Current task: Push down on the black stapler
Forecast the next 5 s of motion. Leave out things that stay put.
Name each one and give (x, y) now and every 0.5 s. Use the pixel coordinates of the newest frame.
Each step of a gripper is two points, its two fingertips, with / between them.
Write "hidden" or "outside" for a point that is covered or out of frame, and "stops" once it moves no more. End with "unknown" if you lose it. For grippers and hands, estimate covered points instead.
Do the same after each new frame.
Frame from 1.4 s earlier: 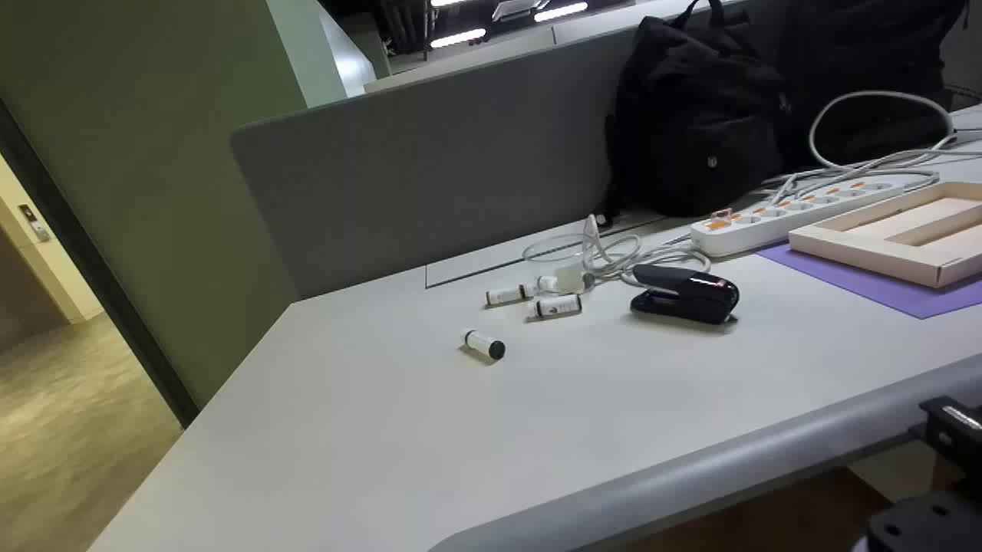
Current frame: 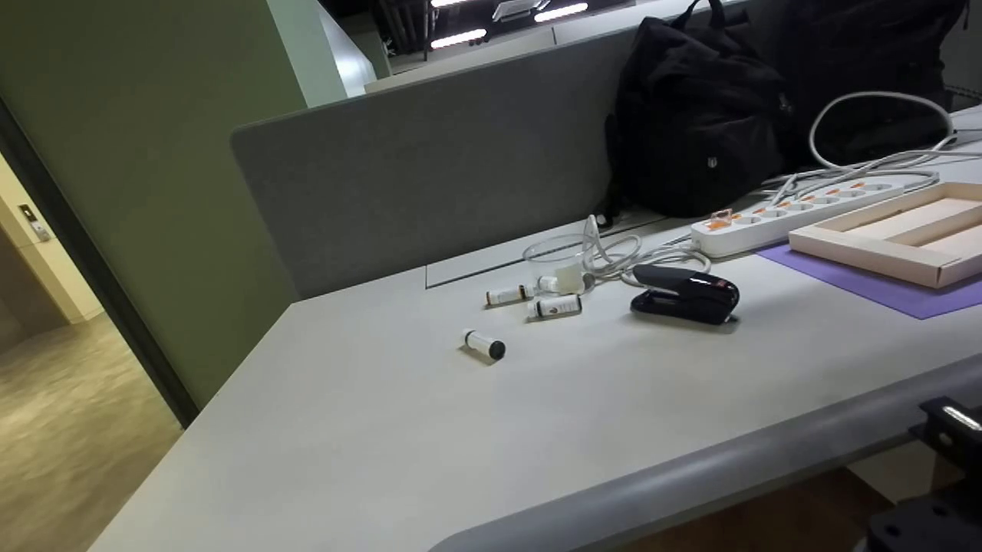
black robot gripper: outside (690, 150)/(730, 138) (689, 153)/(728, 142) (662, 184)/(690, 175) (652, 221)/(665, 218) (656, 246)/(662, 246) (653, 263)/(659, 263) (651, 274)/(657, 274) (649, 270)/(656, 270) (638, 238)/(649, 236) (626, 205)/(641, 202)

